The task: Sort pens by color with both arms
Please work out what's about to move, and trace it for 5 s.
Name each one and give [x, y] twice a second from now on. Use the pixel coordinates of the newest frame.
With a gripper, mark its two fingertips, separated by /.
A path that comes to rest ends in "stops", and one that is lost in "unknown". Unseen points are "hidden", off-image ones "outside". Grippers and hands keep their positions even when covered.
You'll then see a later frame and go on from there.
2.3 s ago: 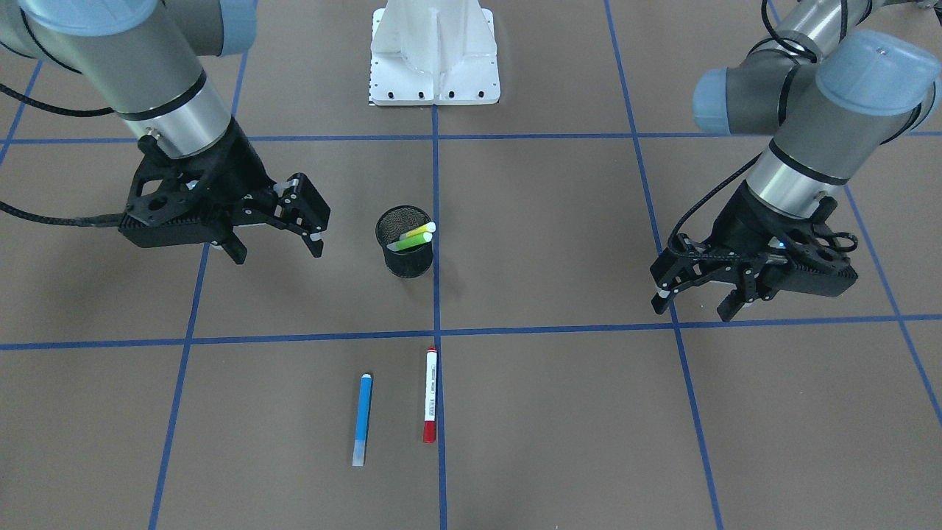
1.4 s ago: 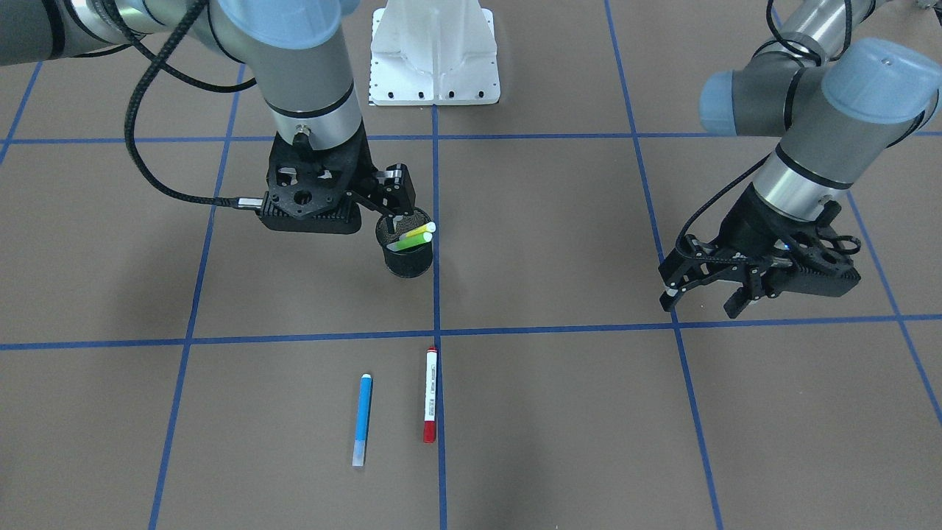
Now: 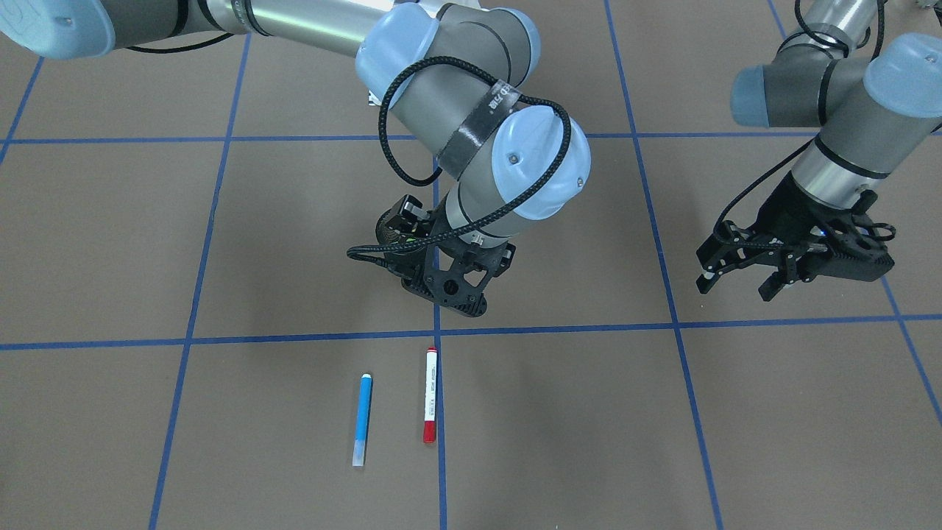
robot's left gripper: [760, 297]/[702, 289] [768, 278]/[712, 270] stops
robot's right gripper: [462, 265]/[404, 238] [462, 265]/[411, 240] [458, 264]/[412, 242] [441, 261]/[411, 246] [438, 252]/[412, 238] [438, 249]/[414, 237] [438, 248]/[418, 238] [432, 252]/[413, 242] [417, 248]/[417, 248] [424, 247]/[419, 244] [430, 247]/[415, 240]

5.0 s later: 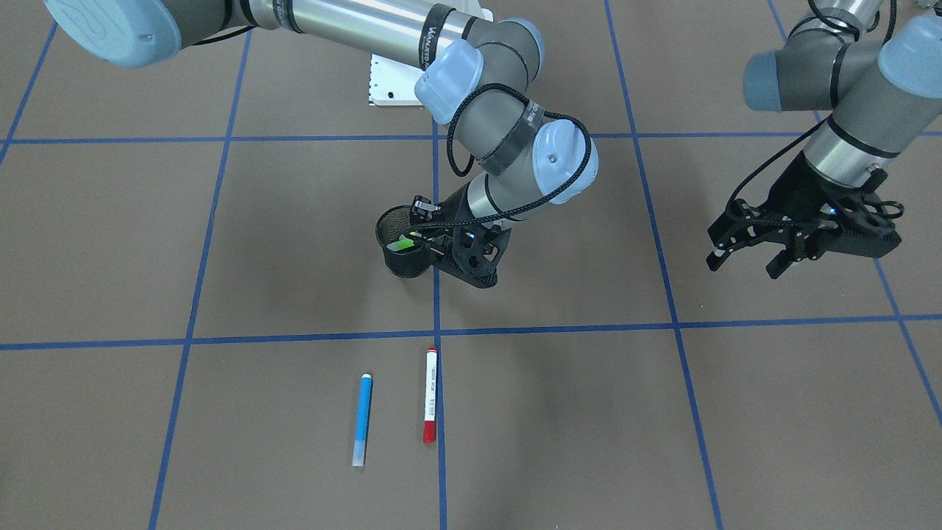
green highlighter pen: [411, 241] [411, 241] [411, 241] [410, 241] [407, 239] [403, 233] [399, 227] [399, 238] [401, 257] [411, 283] [457, 345]
robot's right gripper: [430, 247]/[415, 240] [433, 244]/[417, 236] [433, 244]/[415, 236] [429, 243]/[416, 237] [425, 241]/[416, 236] [427, 232]/[417, 228] [419, 224]/[408, 220] [392, 201]/[378, 197] [390, 199]/[375, 196] [421, 252]/[406, 251] [470, 314]/[456, 314]

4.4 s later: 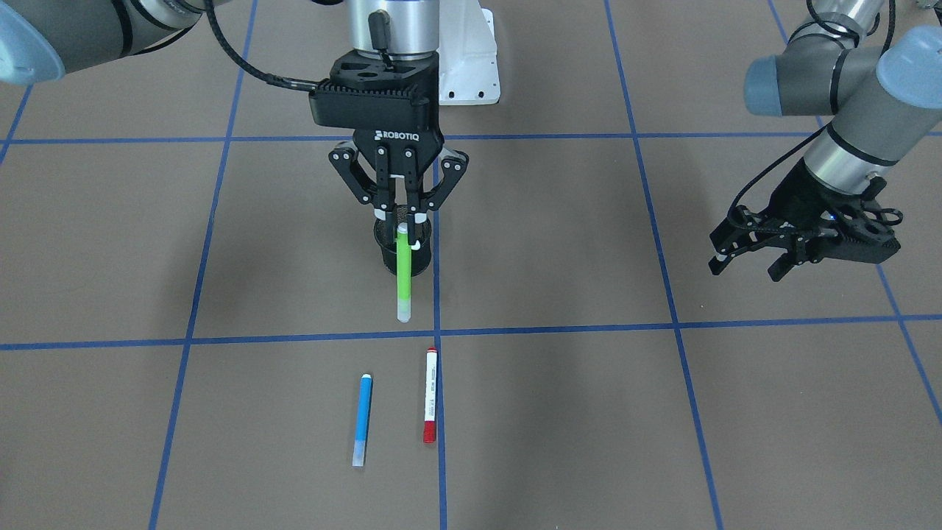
green highlighter pen: [403, 272] [449, 334] [469, 367] [473, 382] [473, 390] [467, 390] [461, 390] [459, 388] stops
robot's left gripper: [769, 278]/[714, 271] [773, 284]/[719, 278] [777, 288]/[723, 284] [779, 289]/[725, 285] [780, 291]/[726, 287] [781, 292]/[727, 289] [781, 294]/[727, 291] [782, 298]/[729, 295] [780, 299]/[726, 296] [757, 302]/[702, 296] [706, 289]/[649, 285]
robot's right gripper: [411, 244]/[396, 242] [467, 305]/[453, 305] [468, 338]/[455, 337] [474, 348]/[461, 348] [483, 363]/[470, 363] [478, 366]/[465, 366] [468, 362]/[457, 362] [469, 360]/[451, 360] [505, 343]/[449, 346] [518, 349]/[446, 360] [434, 395]/[350, 409]

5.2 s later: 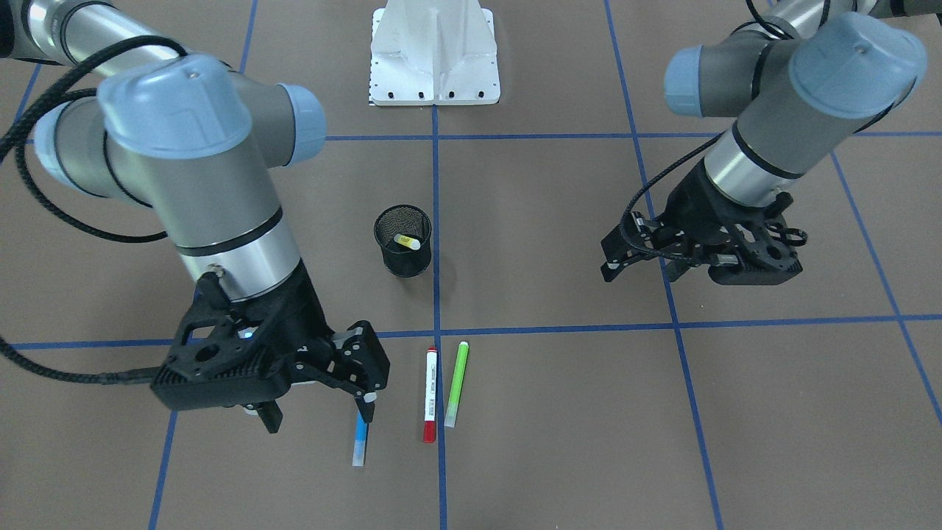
robot's left gripper: [666, 277]/[608, 276] [602, 255]/[538, 260] [531, 248]/[465, 256] [469, 240]/[405, 249] [454, 239]/[392, 249] [454, 238]/[397, 246] [446, 231]/[394, 238] [439, 233]/[398, 238] [436, 238]/[395, 242] stops
robot's right gripper: [370, 415]/[284, 426] [259, 440]/[175, 442] [235, 423]/[159, 422] [212, 399]/[142, 398] [204, 380]/[135, 384] [205, 373]/[137, 379] stops

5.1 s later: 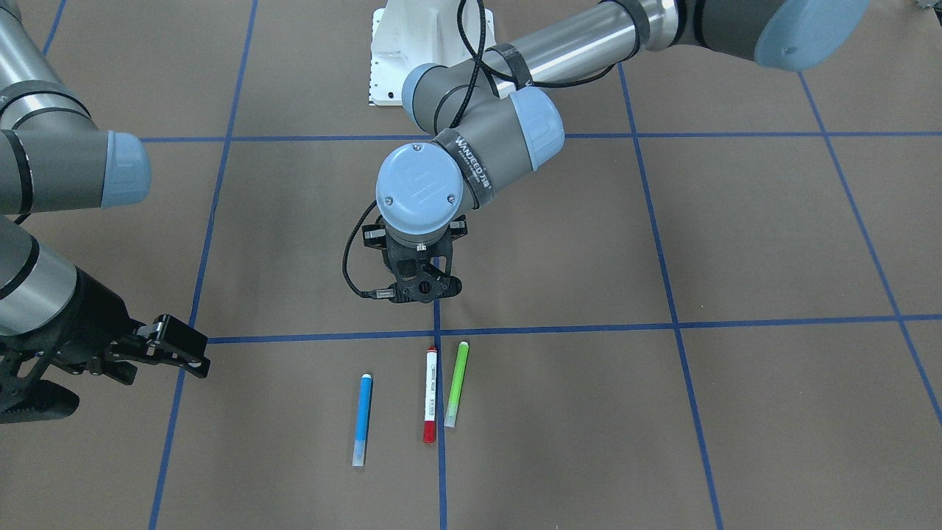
yellow highlighter pen: hidden hidden hidden hidden hidden hidden [401, 218] [419, 220] [437, 223] [476, 293] [513, 360]
robot's left gripper: [429, 240]/[401, 243] [427, 240]/[401, 242] [427, 242]/[402, 244] [423, 243]/[404, 245] [416, 241]/[406, 242] [413, 232]/[403, 233] [414, 197]/[404, 198] [425, 185]/[414, 187] [457, 212]/[445, 214] [506, 280]/[494, 282] [534, 326]/[523, 328]

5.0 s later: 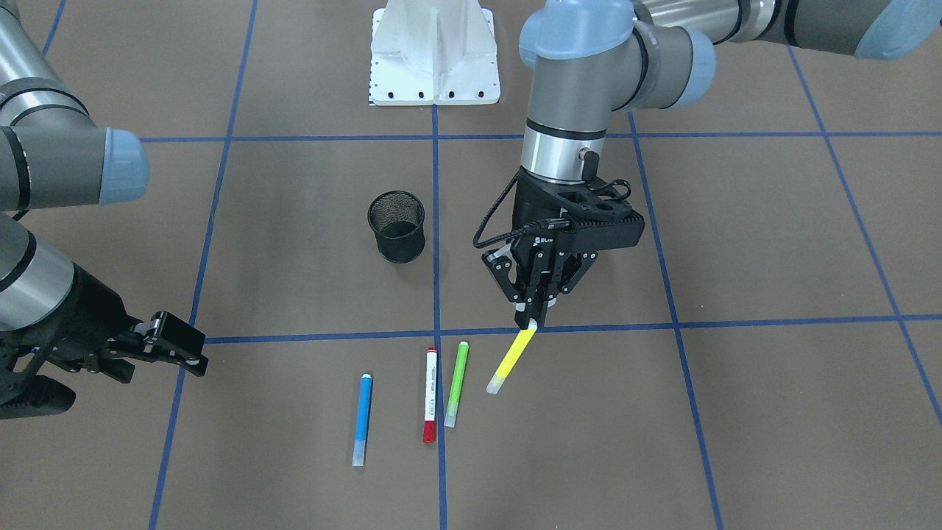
yellow highlighter pen: [512, 358] [519, 383] [526, 408] [499, 414] [496, 412] [481, 405] [464, 400] stops
robot's left gripper: [534, 324]/[523, 326] [536, 340]/[526, 343] [545, 370]/[536, 373] [501, 377]/[493, 380] [510, 376]/[502, 379] [521, 367]/[490, 377] [537, 353]/[479, 366] [711, 369]/[638, 382] outside/[861, 355] outside/[930, 309] outside
robot's right gripper: [202, 369]/[134, 376] [202, 368]/[133, 376] [200, 365]/[131, 372] [196, 365]/[128, 373] [196, 366]/[127, 373] [194, 366]/[125, 373] [180, 371]/[110, 377] [145, 378]/[73, 379] [85, 376]/[9, 377] [42, 340]/outside outside

